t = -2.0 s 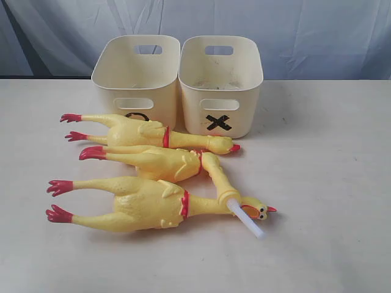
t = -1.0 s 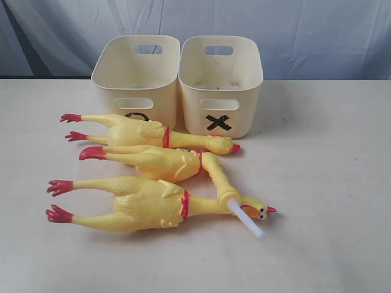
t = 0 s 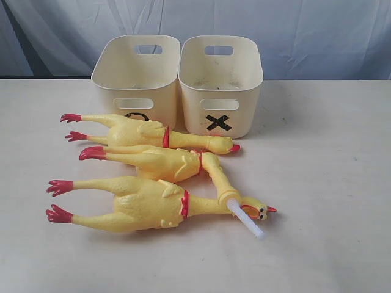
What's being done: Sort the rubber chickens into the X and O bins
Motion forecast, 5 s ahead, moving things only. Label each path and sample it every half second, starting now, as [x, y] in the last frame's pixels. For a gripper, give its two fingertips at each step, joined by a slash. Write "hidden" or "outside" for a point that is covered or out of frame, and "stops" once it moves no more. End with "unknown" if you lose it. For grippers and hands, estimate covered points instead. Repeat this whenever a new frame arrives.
robot's right gripper: outside outside outside [374, 168]/[374, 168] [318, 184]/[318, 184] [270, 189]/[270, 189] [243, 165]/[243, 165] [210, 151]/[239, 148] [200, 179]/[228, 174] [198, 175]/[227, 169] [201, 179]/[231, 175]

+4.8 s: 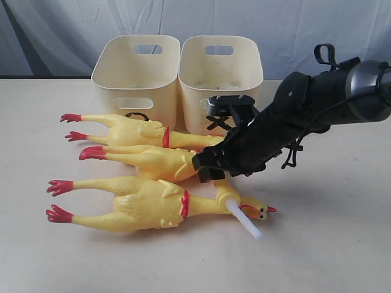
detached chicken head with white tube: [224, 189] [226, 183] [229, 177] [231, 156] [237, 118] [245, 57] [233, 35] [210, 28] [205, 26] [211, 36] [217, 46]
robot's right gripper: [201, 177]/[230, 172] [202, 186]/[232, 182] [211, 189]/[224, 188] [209, 157]/[221, 156] [219, 117]/[231, 114] [228, 32]/[241, 32] [230, 3]/[242, 7] outside outside [206, 12]/[216, 8] [207, 17]/[229, 9]

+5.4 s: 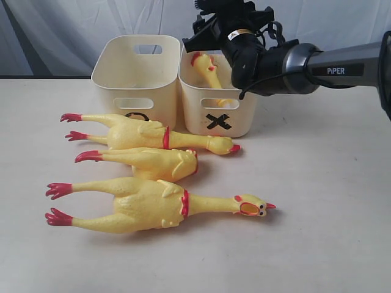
headless rubber chicken body: [150, 162] [150, 162] [150, 162] [150, 162] [150, 162] [150, 162] [150, 162] [151, 163] [152, 165] [144, 119] [135, 62]
whole yellow rubber chicken: [154, 206] [154, 206] [154, 206] [154, 206] [154, 206] [154, 206] [154, 206] [154, 207] [154, 209] [155, 217] [157, 222]
robot's right gripper: [202, 19]/[235, 7] [194, 13]/[224, 4] [177, 72]/[177, 72] [138, 119]/[138, 119] [132, 169]/[140, 138] [131, 165]/[141, 134] [133, 171]/[142, 141] [136, 167]/[141, 151] [136, 169]/[141, 153] [128, 147]/[134, 130] [113, 59]/[125, 43]

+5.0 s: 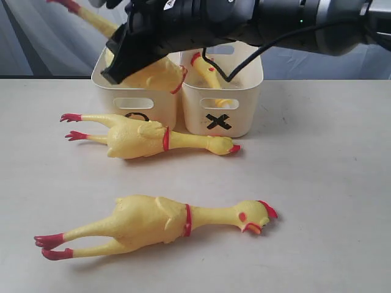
headless rubber chicken body: [134, 59] [185, 38] [206, 57] [206, 78] [206, 87] stops
robot's right gripper: [113, 50]/[126, 35] outside [200, 19]/[216, 18] [191, 25]/[221, 23] [196, 7]/[199, 6] [224, 58]/[224, 58] [241, 69]/[241, 68] [277, 62]/[277, 62] [326, 123]/[326, 123] [371, 198]/[371, 198] outside

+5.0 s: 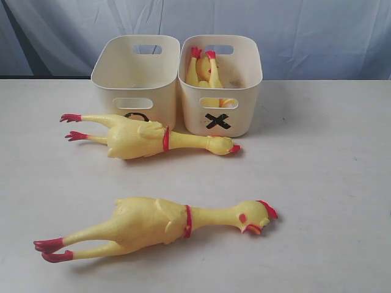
robot's left gripper: outside outside [54, 108]/[58, 112] [108, 142]/[116, 168] [153, 166]/[169, 203] [176, 154]/[198, 184] [175, 149]/[197, 174] [143, 183]/[162, 222] [116, 184]/[128, 229] [98, 196]/[108, 243] [104, 194]/[115, 239]
robot's right gripper: outside [388, 217]/[388, 217] [383, 229]/[383, 229] [383, 229]/[383, 229] [383, 230]/[383, 230] [383, 230]/[383, 230] [381, 237]/[381, 237] [381, 238]/[381, 238] [379, 243]/[379, 243] [379, 243]/[379, 243] [378, 247]/[378, 246]

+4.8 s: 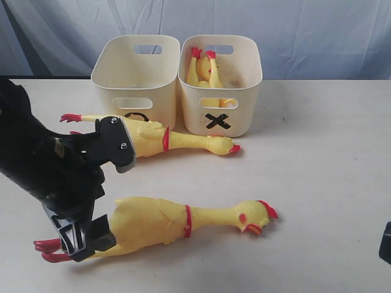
whole yellow rubber chicken: [157, 224] [157, 224] [157, 224] [157, 224] [157, 223] [158, 222] [154, 219] [161, 177] [132, 114] [72, 71] [9, 37]
robot's left gripper: [99, 199]/[109, 245] [123, 172]/[134, 216] [173, 167]/[182, 212] [205, 195]/[211, 240] [206, 203]/[212, 245] [207, 218]/[209, 235] [203, 227]/[204, 242] [215, 174]/[218, 189] [178, 76]/[186, 88] [101, 10]/[114, 20] outside
robot's right gripper: [379, 244]/[379, 244] [378, 248]/[378, 248] [378, 246]/[378, 246] [379, 245]/[379, 244] [379, 245]/[379, 244] [379, 245]/[379, 244] [379, 245]/[379, 244] [379, 245]/[379, 244] [379, 245]/[379, 244] [379, 245]/[379, 244] [382, 234]/[382, 234]

